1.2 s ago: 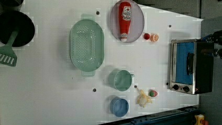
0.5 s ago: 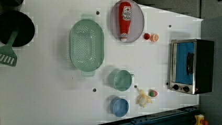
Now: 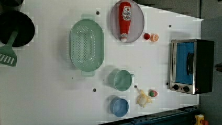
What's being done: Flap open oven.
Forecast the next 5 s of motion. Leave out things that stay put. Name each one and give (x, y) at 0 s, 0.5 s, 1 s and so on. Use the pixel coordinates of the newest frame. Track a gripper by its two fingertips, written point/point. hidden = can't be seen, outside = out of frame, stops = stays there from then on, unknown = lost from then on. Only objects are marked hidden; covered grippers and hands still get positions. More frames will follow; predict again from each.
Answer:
blue oven door with black handle: (184, 63) (184, 63) (184, 63) (184, 63) (184, 63) (184, 63) (184, 63) (184, 63) (180, 63) (173, 63) (168, 63)
robot gripper: (215, 66)/(216, 69) (211, 67)/(212, 70) (209, 68)/(210, 69) (208, 66)/(208, 67) (197, 65)/(197, 66) (191, 65)/(192, 66) (190, 65)/(191, 66) (188, 65)/(189, 66) (180, 64)/(180, 65) (167, 63)/(168, 64) (161, 63)/(162, 64)

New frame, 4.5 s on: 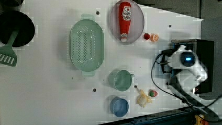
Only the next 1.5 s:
blue oven door with black handle: (173, 63) (169, 63) (166, 63) (166, 63)
robot gripper: (167, 63)/(168, 64) (161, 63)/(162, 64) (159, 61)/(160, 62) (162, 56)/(163, 58)

